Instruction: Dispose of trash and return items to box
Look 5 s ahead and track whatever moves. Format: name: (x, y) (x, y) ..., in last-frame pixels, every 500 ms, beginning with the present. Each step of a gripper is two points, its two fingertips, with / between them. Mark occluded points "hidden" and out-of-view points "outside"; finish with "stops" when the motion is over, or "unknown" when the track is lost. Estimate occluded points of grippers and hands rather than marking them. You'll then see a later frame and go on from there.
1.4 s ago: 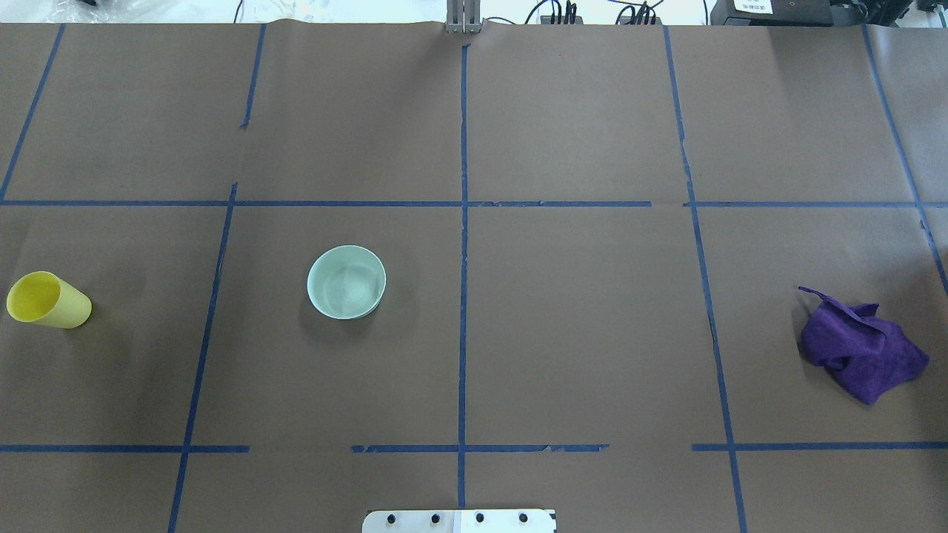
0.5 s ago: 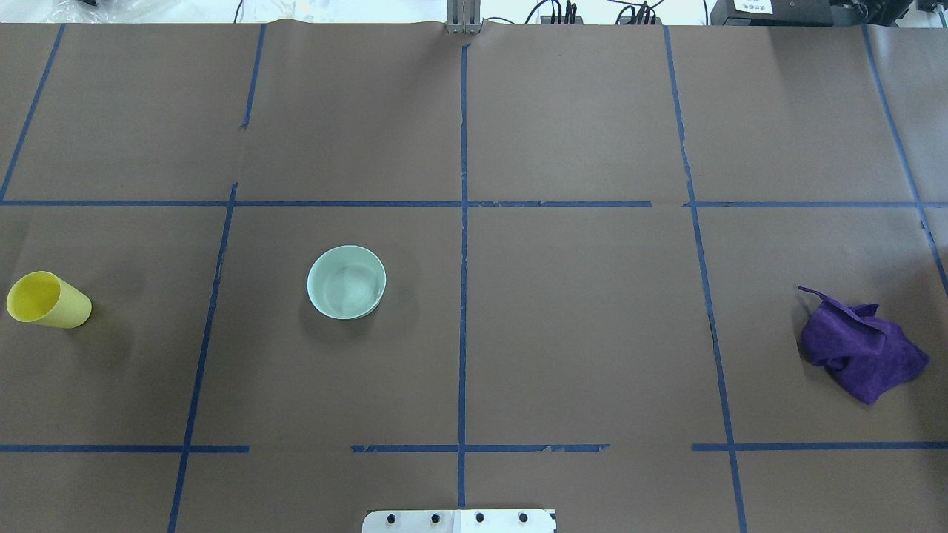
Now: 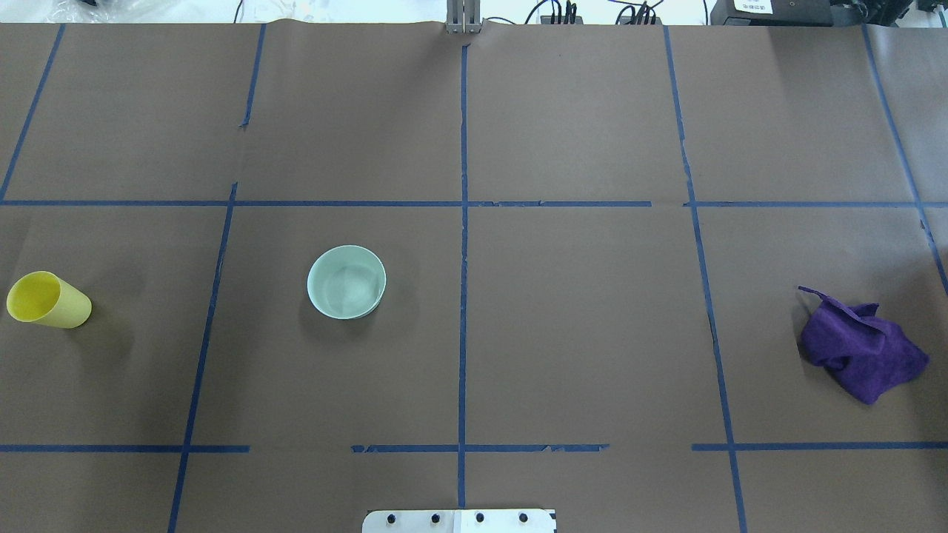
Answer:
robot's left gripper: outside outside/(4, 274) outside/(38, 290) (4, 295)/(55, 295) (34, 302)/(53, 303) (46, 294)/(49, 294) (17, 261)/(20, 261) outside outside outside outside
robot's right gripper: outside outside outside outside outside outside outside outside (909, 261)/outside (847, 316)/(899, 308) (839, 344)/(890, 334)

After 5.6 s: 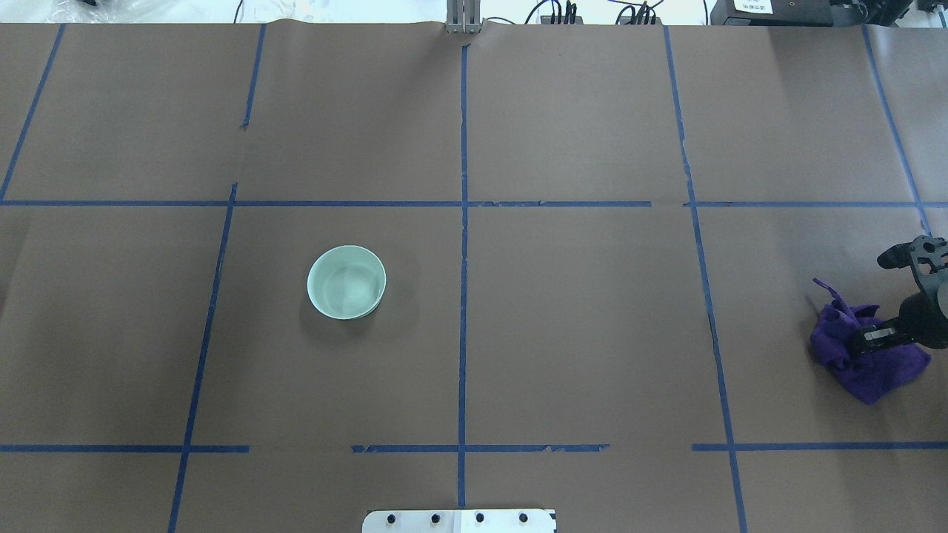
purple cloth: (865, 349) (857, 345) (846, 308) (864, 271) (889, 235) (905, 212) hidden hidden hidden hidden hidden
robot's right gripper: (849, 348)/(872, 344) (850, 340)/(855, 339) (871, 307)/(875, 307) (911, 262)/(915, 262) outside outside outside outside outside outside outside

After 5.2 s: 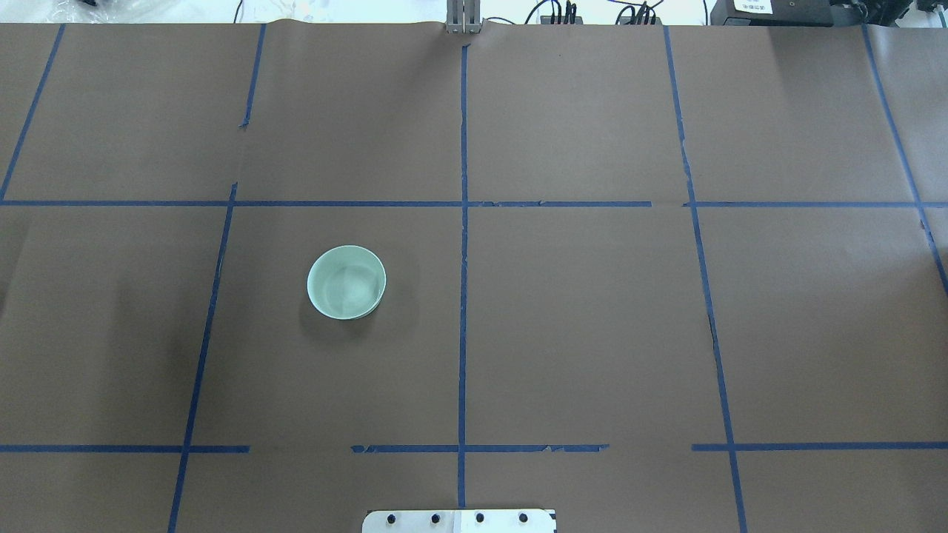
pale green bowl: (347, 283) (347, 283) (347, 283) (347, 283) (347, 283) (347, 283) (346, 289) (321, 256) (283, 208) (207, 193) (101, 172)
robot's left gripper: outside (39, 187)/(91, 190) (139, 227)/(191, 222) (212, 251)/(266, 242) (267, 287)/(320, 278) (288, 304)/(334, 295) (302, 303)/(328, 299) (320, 290)/(322, 290) (254, 220)/(256, 220) (176, 199)/(178, 199) (74, 175)/(76, 175)

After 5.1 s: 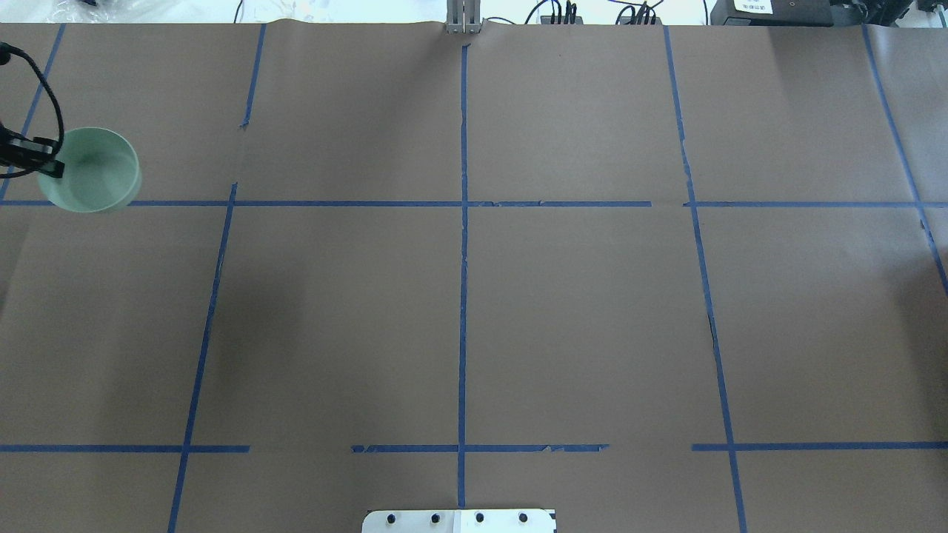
pale green bowl: (89, 170) (2, 157) hidden hidden hidden hidden hidden hidden hidden hidden hidden
robot's left gripper: (59, 172)/(61, 172) outside outside outside outside outside outside outside outside outside outside

